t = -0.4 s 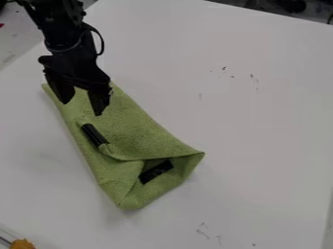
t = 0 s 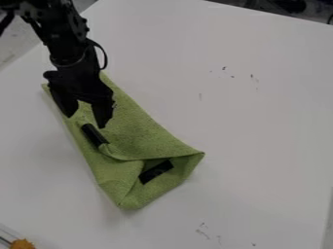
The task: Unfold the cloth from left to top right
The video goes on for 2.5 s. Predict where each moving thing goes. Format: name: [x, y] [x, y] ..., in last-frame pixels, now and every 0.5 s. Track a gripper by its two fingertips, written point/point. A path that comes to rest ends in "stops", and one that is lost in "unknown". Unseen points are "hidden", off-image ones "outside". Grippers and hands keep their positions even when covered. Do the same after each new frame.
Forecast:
green cloth with black tape: [122, 142] [122, 142] [123, 143] [121, 144] [125, 138] [127, 133]
black robot gripper: [69, 116]/[101, 128] [77, 128]/[107, 137] [91, 136]/[98, 138] [102, 120]/[108, 121] [138, 99]/[144, 99] [167, 82]/[173, 82]

